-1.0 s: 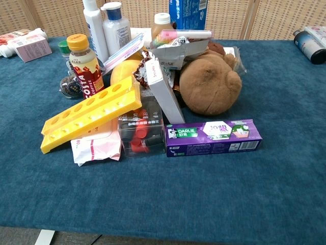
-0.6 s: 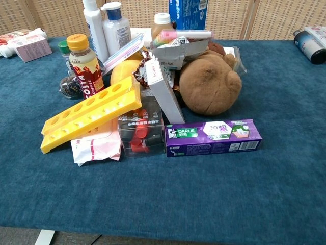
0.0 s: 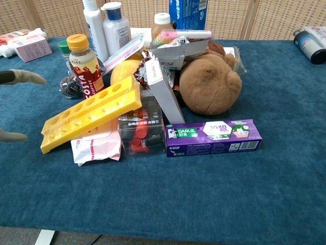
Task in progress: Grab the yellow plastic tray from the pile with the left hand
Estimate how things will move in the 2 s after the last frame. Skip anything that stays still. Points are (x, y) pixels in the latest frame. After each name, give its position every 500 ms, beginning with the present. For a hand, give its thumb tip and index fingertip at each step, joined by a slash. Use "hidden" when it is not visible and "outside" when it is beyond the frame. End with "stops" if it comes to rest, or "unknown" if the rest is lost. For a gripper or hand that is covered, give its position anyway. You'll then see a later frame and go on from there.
yellow plastic tray: (92, 113) (92, 113) (95, 114) (70, 88) (12, 30)
Costa coffee bottle: (86, 69) (86, 69) (94, 67) (87, 70) (87, 70)
left hand: (27, 138)/(46, 82) (72, 140)/(87, 89) (99, 138)/(100, 94) (78, 113)/(76, 65) (48, 36)/(46, 6)

